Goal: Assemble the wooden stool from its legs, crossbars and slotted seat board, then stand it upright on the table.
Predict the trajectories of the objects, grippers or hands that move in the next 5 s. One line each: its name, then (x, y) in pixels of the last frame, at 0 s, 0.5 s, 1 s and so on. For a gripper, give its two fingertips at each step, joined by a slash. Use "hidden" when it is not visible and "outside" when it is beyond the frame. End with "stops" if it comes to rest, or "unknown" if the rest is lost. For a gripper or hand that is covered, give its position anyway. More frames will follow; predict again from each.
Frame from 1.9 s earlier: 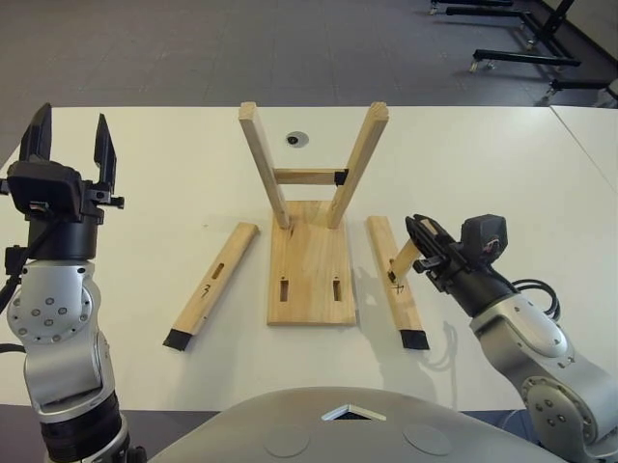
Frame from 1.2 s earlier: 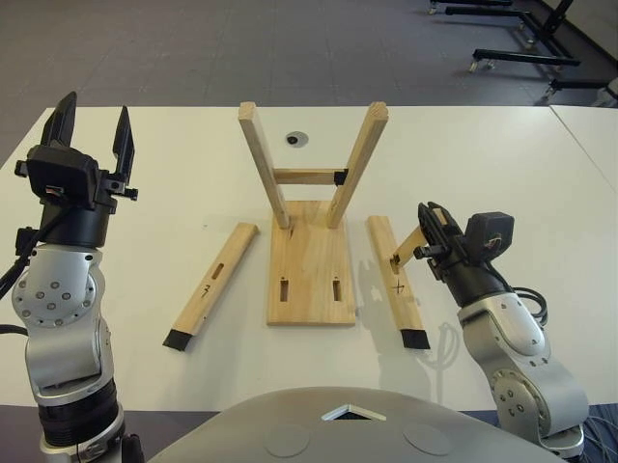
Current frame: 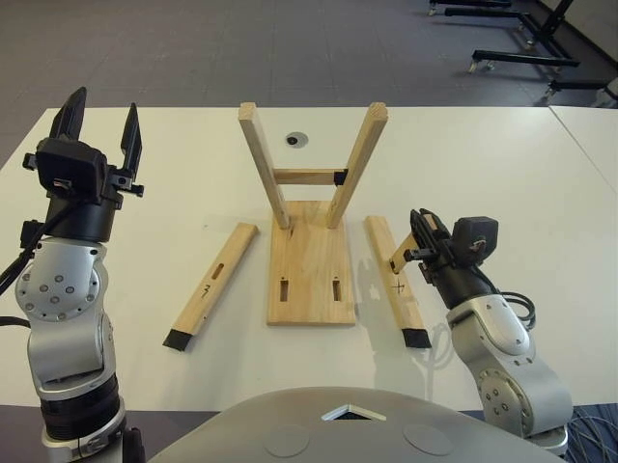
wooden leg marked 4: (397, 281) (404, 268) (411, 256) stops
short wooden crossbar: (412, 244) (417, 233) (421, 222) stops
left gripper: (84, 87)/(133, 102) (80, 94)/(129, 106) (75, 100)/(126, 110) (73, 106)/(123, 114) (71, 112)/(120, 118) (70, 116)/(118, 120) (71, 110)/(120, 115) (73, 104)/(122, 110) (68, 104)/(117, 110) (65, 142)/(114, 144) (78, 151)/(127, 154)
right gripper: (412, 210)/(423, 208) (417, 195)/(433, 193) (422, 180)/(442, 177) (417, 159)/(451, 154) (412, 138)/(459, 130) (407, 124)/(465, 113) (405, 135)/(461, 123) (402, 145)/(457, 132) (467, 96)/(528, 90) (458, 164)/(510, 155) (408, 265)/(450, 251)

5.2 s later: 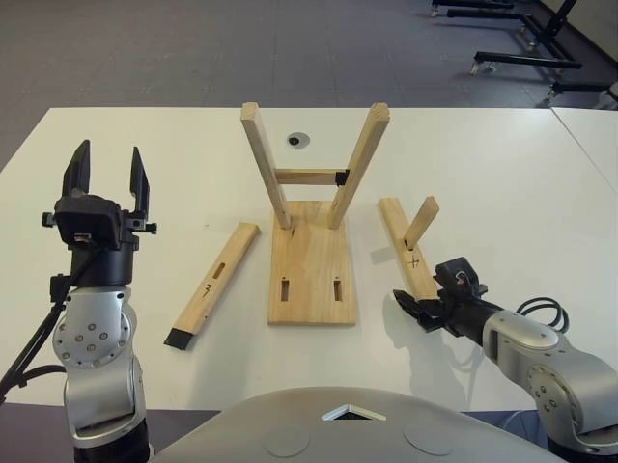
wooden leg marked 4: (411, 256) (419, 249) (436, 210) (454, 34) (367, 58) (288, 85) (273, 104) (264, 111) (246, 133) (246, 140) (246, 147)
short wooden crossbar: (421, 222) (430, 216) (456, 179) hidden (425, 2) (421, 45) (396, 118) (389, 124) (380, 141) (374, 139) (368, 136)
left gripper: (87, 140)/(135, 147) (90, 114)/(139, 122) (93, 88)/(139, 96) (137, 56)/(177, 71) (251, 58)/(268, 95) (261, 69)/(272, 100) (257, 82)/(286, 111) (258, 109)/(284, 142) (285, 123)/(291, 162) (284, 105)/(295, 147) (282, 88)/(299, 132)
right gripper: (393, 290)/(434, 277) (405, 264)/(435, 255) (425, 218)/(452, 216) (445, 0)/(473, 0) (352, 66)/(381, 44) (302, 146)/(324, 112) (287, 178)/(306, 149) (285, 189)/(304, 160) (282, 212)/(299, 181) stops

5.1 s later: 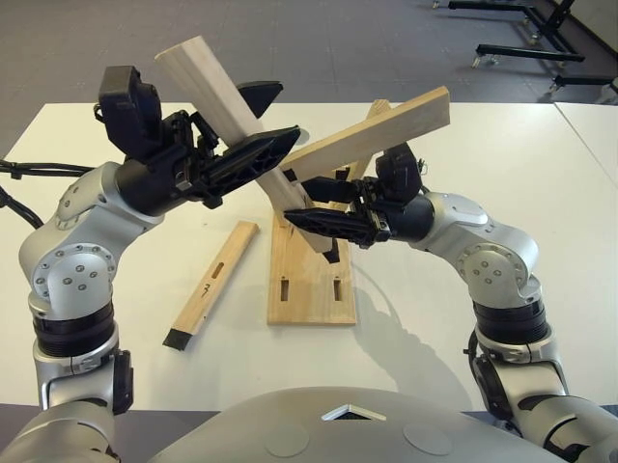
wooden leg marked 4: (246, 149) (235, 156) (224, 150) (213, 154) (203, 158) (192, 161) (208, 204) (232, 235) (244, 251) (252, 258) (252, 257)
short wooden crossbar: (367, 136) (349, 128) (344, 126) (322, 135) (301, 143) (279, 151) (302, 212) (321, 247) (319, 261) stops
left gripper: (282, 85)/(299, 129) (253, 94)/(264, 129) (257, 105)/(260, 127) (243, 112)/(250, 134) (230, 118)/(240, 141) (216, 124)/(230, 149) (241, 177)/(250, 213) (266, 211)/(272, 249) (274, 228)/(279, 261) (281, 238)/(286, 271) (278, 222)/(288, 270)
right gripper: (284, 214)/(300, 181) (276, 216)/(293, 182) (268, 214)/(286, 179) (324, 186)/(336, 152) (380, 158)/(386, 124) (436, 130)/(436, 96) (434, 125)/(447, 109) (413, 147)/(430, 133) (418, 144)/(434, 130) (418, 140)/(433, 127) (424, 127)/(437, 116)

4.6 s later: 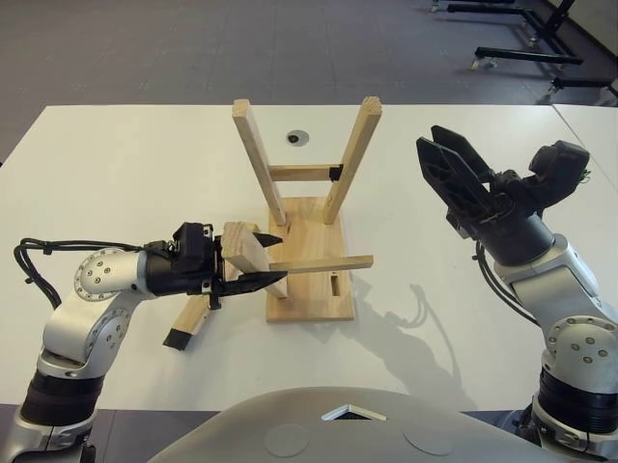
wooden leg marked 3: (210, 286) (210, 286) (210, 286) (210, 286) (211, 285) (214, 285) (200, 282) (186, 279) (182, 276) (186, 275) (199, 255)
wooden leg marked 4: (254, 259) (251, 257) (246, 258) (240, 258) stops
left gripper: (283, 240)/(288, 273) (277, 218)/(288, 269) (262, 201)/(282, 256) (247, 183)/(276, 243) (148, 179)/(189, 217) (194, 276)/(230, 288) (173, 251)/(212, 262) (153, 226)/(194, 236) (142, 248)/(176, 266) (168, 279)/(191, 298) (179, 261)/(197, 275)
right gripper: (418, 139)/(433, 126) (425, 124)/(438, 113) (424, 102)/(432, 88) (423, 79)/(425, 64) (406, 96)/(407, 78) (386, 123)/(390, 106) (388, 131)/(390, 114) (391, 140)/(390, 123) (389, 144)/(389, 128) (390, 142)/(390, 126) (389, 129)/(392, 109)

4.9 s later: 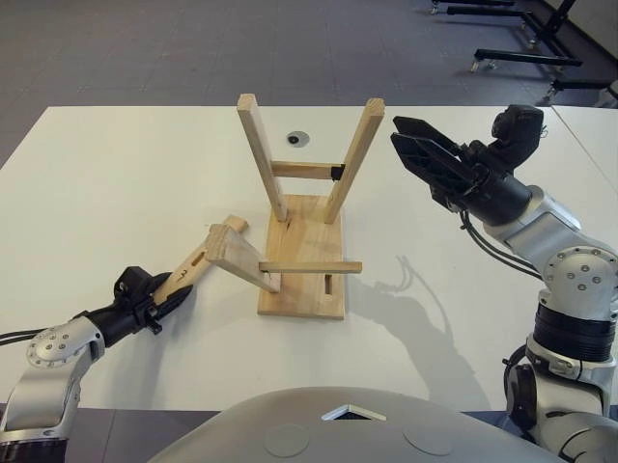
wooden leg marked 3: (191, 270) (231, 193) (270, 116) (308, 75) (343, 89) (361, 104) (409, 130) (436, 174) (401, 241) (393, 253) (395, 242)
wooden leg marked 4: (240, 258) (240, 258) (240, 258) (240, 258) (240, 258) (240, 258) (240, 258) (240, 258) (239, 258) (227, 251) (226, 251)
short wooden crossbar: (310, 267) (310, 267) (310, 267) (310, 267) (310, 267) (310, 267) (310, 267) (310, 267) (310, 267) (296, 263) (296, 265)
left gripper: (174, 274)/(192, 286) (201, 211)/(217, 232) (227, 147)/(242, 178) (252, 117)/(266, 155) (274, 136)/(288, 177) (223, 131)/(235, 169) (158, 129)/(166, 164) (109, 128)/(114, 161) (184, 161)/(186, 186) (171, 156)/(171, 181) (174, 160)/(177, 185)
right gripper: (391, 135)/(394, 119) (383, 106)/(385, 73) (374, 77)/(377, 27) (354, 63)/(354, 2) (318, 70)/(310, 6) (354, 80)/(345, 37) (398, 114)/(390, 80) (422, 165)/(416, 140) (383, 242)/(379, 213) (381, 257)/(379, 229) (375, 250)/(375, 217)

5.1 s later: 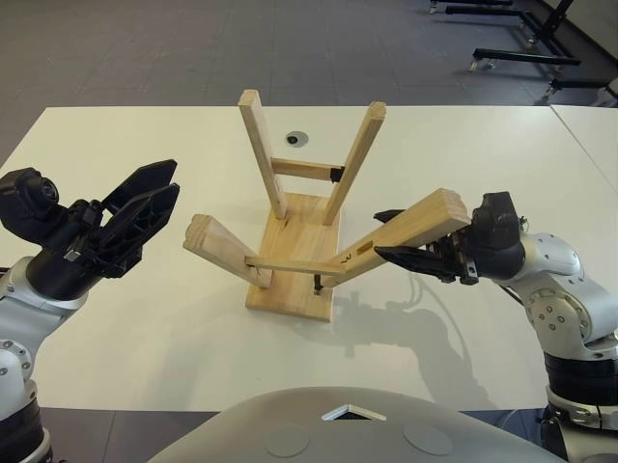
wooden stool seat with two legs and crossbar: (301, 218) (301, 218) (301, 218) (299, 219) (295, 220) (283, 218) (280, 218) (277, 218) (275, 217) (279, 210) (279, 205)
wooden leg marked 3: (396, 240) (391, 248) (387, 255) (382, 261) (375, 265) (362, 266) (356, 264) (350, 261) (346, 258) (348, 251) (351, 242)
wooden leg marked 4: (226, 251) (226, 250) (226, 250) (224, 251) (219, 254) (210, 256) (209, 255) (207, 255) (208, 253) (217, 244) (222, 236)
short wooden crossbar: (295, 265) (295, 265) (295, 265) (293, 265) (288, 267) (276, 265) (275, 265) (275, 265) (275, 264) (281, 256) (286, 248)
left gripper: (175, 161)/(178, 185) (178, 170)/(182, 194) (182, 178)/(186, 204) (186, 184)/(190, 209) (189, 184)/(194, 209) (188, 180)/(193, 206) (195, 181)/(201, 207) (201, 182)/(210, 207) (209, 180)/(219, 206) (221, 170)/(232, 196) (228, 159)/(240, 185)
right gripper: (374, 249)/(374, 215) (369, 257)/(371, 224) (365, 265)/(368, 232) (359, 273)/(362, 239) (351, 279)/(353, 244) (339, 280)/(343, 245) (332, 279)/(335, 244) (324, 278)/(327, 242) (319, 275)/(321, 240) (323, 268)/(324, 233) (328, 258)/(328, 226)

